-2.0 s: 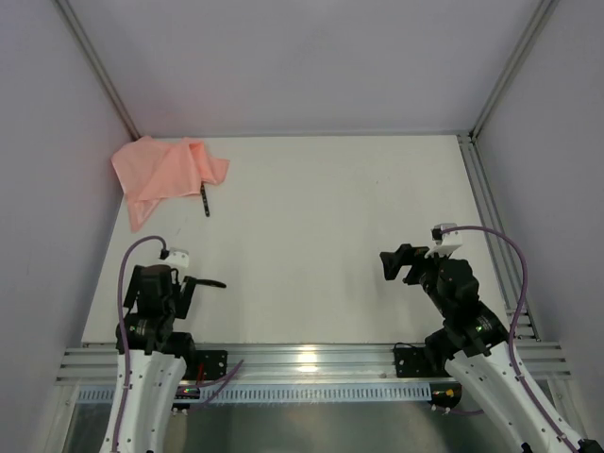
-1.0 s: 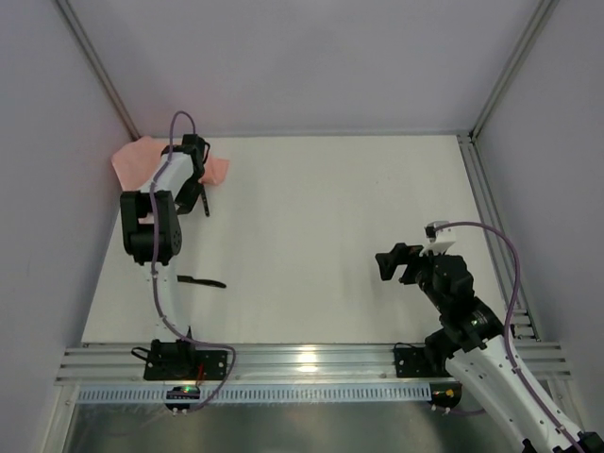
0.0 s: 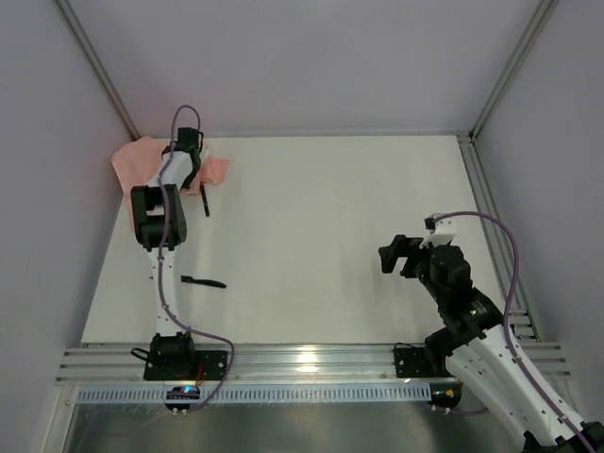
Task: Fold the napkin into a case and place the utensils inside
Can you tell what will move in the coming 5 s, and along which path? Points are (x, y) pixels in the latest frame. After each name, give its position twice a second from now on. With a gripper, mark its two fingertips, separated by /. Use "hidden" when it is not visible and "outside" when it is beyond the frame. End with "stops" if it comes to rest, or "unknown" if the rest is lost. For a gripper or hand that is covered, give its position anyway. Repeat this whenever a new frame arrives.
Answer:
pink cloth napkin: (162, 174) (162, 174) (162, 174) (162, 174) (162, 174) (201, 198) (288, 262) (280, 240) (279, 231) stops
robot's left gripper: (173, 189)/(173, 189) (165, 162)/(165, 162) (175, 153)/(197, 160) (187, 174)/(202, 178) (195, 183)/(195, 183) (195, 119)/(195, 119) (258, 178)/(258, 178) (299, 148)/(300, 149) (270, 172)/(292, 187) (198, 267)/(219, 280) (199, 264)/(220, 278)
robot's right gripper: (380, 249)/(411, 248) (385, 244)/(416, 243) (387, 243)/(418, 240) (387, 243)/(418, 240) (384, 243)/(416, 241) (391, 232)/(424, 228) (400, 229)/(434, 222) (372, 234)/(404, 231) (343, 258)/(363, 253) (281, 264)/(299, 255) (285, 271)/(297, 265)

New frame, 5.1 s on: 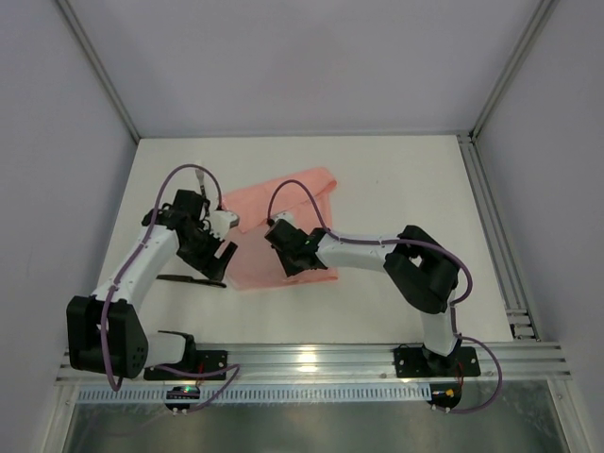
pink cloth napkin: (279, 231) (281, 231) (283, 230) (284, 227) (284, 228) (285, 230) (298, 238) (294, 245) (311, 151) (314, 171) (315, 204)
robot's left gripper: (201, 264)/(222, 279) (222, 273)/(238, 297) (236, 269)/(241, 276) (239, 267)/(239, 267) (241, 272)/(241, 272) (234, 273)/(234, 273) (202, 231)/(202, 231) (186, 187)/(186, 187) (211, 88)/(211, 88) (224, 132)/(224, 132) (243, 261)/(243, 261)
robot's right gripper: (289, 269)/(294, 267) (296, 269)/(296, 269) (316, 260)/(316, 260) (287, 262)/(302, 256) (286, 265)/(297, 261) (304, 261)/(304, 261) (377, 219)/(377, 219) (406, 194)/(406, 194) (398, 71)/(398, 71) (410, 116)/(410, 116) (393, 256)/(393, 256)

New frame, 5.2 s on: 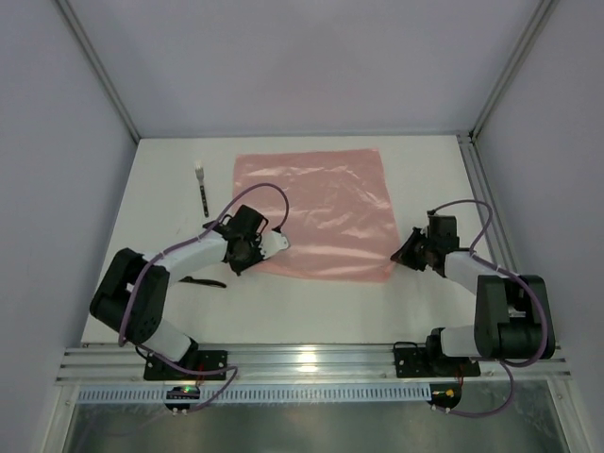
pink cloth napkin: (315, 214) (315, 218) (315, 221) (315, 223) (315, 223) (315, 225) (315, 232) (317, 242) stops
robot's left gripper: (244, 266)/(244, 267) (227, 273)/(233, 293) (230, 273)/(237, 295) (243, 268)/(251, 289) (233, 271)/(236, 282) (231, 280)/(231, 280) (228, 279)/(228, 279) (219, 261)/(219, 261) (228, 226)/(228, 226) (227, 221)/(227, 221) (231, 224)/(231, 224)
robot's right gripper: (393, 257)/(393, 257) (410, 251)/(422, 259) (406, 265)/(420, 273) (399, 275)/(406, 279) (401, 276)/(401, 276) (403, 276)/(403, 276) (409, 261)/(409, 261) (418, 259)/(418, 259) (403, 227)/(403, 227) (388, 217)/(388, 217) (394, 225)/(394, 225)

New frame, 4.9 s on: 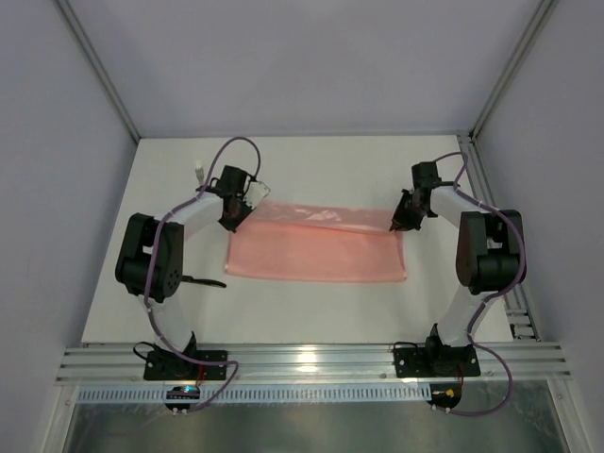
robot's left gripper: (231, 226)/(231, 226) (235, 214)/(235, 214) (239, 213)/(239, 213) (235, 201)/(247, 210) (227, 212)/(237, 217) (225, 235)/(235, 239) (226, 243)/(234, 247) (229, 207)/(236, 209) (239, 199)/(245, 201) (245, 201)/(245, 201) (245, 201)/(245, 201)
robot's right gripper: (392, 229)/(392, 229) (396, 215)/(396, 215) (397, 215)/(397, 215) (400, 202)/(411, 209) (404, 208)/(409, 211) (403, 226)/(406, 228) (407, 229)/(407, 229) (406, 208)/(409, 210) (398, 203)/(404, 205) (398, 203)/(398, 203) (399, 202)/(399, 202)

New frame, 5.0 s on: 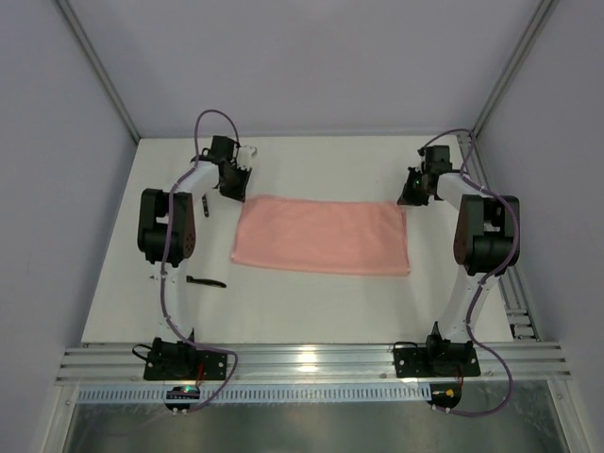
robot's left gripper: (245, 201)/(245, 201) (247, 195)/(247, 195) (250, 189)/(250, 189) (260, 189)/(260, 189) (263, 195)/(263, 195) (268, 173)/(271, 175) (265, 190)/(268, 192) (266, 192)/(266, 192) (264, 192)/(264, 192) stops
robot's right gripper: (398, 202)/(398, 202) (403, 202)/(403, 202) (408, 211)/(408, 211) (414, 217)/(414, 217) (416, 223)/(416, 223) (414, 215)/(414, 215) (414, 215)/(414, 215) (414, 215)/(414, 215) (415, 219)/(415, 219) (416, 222)/(416, 222) (415, 224)/(415, 224)

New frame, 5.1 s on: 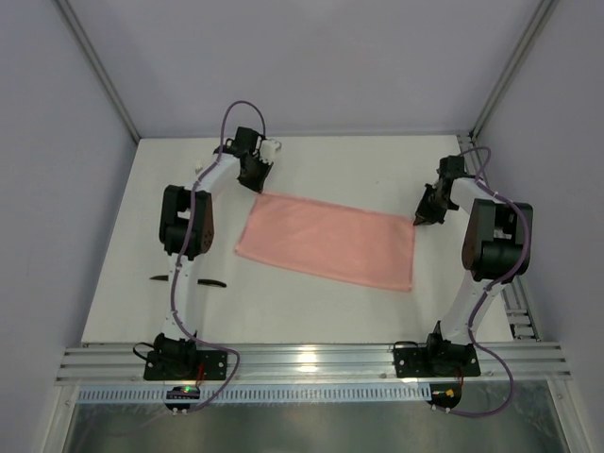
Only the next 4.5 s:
robot's left gripper: (261, 192)/(261, 192) (246, 184)/(256, 189) (240, 185)/(243, 187) (244, 246)/(247, 248) (239, 253)/(242, 255) (238, 251)/(242, 254) (232, 189)/(242, 195) (244, 198)/(250, 200) (251, 196)/(255, 198) (255, 196)/(255, 196)
robot's right gripper: (415, 224)/(415, 224) (412, 214)/(420, 218) (398, 204)/(407, 206) (336, 258)/(336, 258) (360, 277)/(360, 277) (405, 286)/(405, 286) (399, 204)/(400, 204) (338, 184)/(339, 184) (307, 190)/(307, 190) (298, 191)/(298, 191)

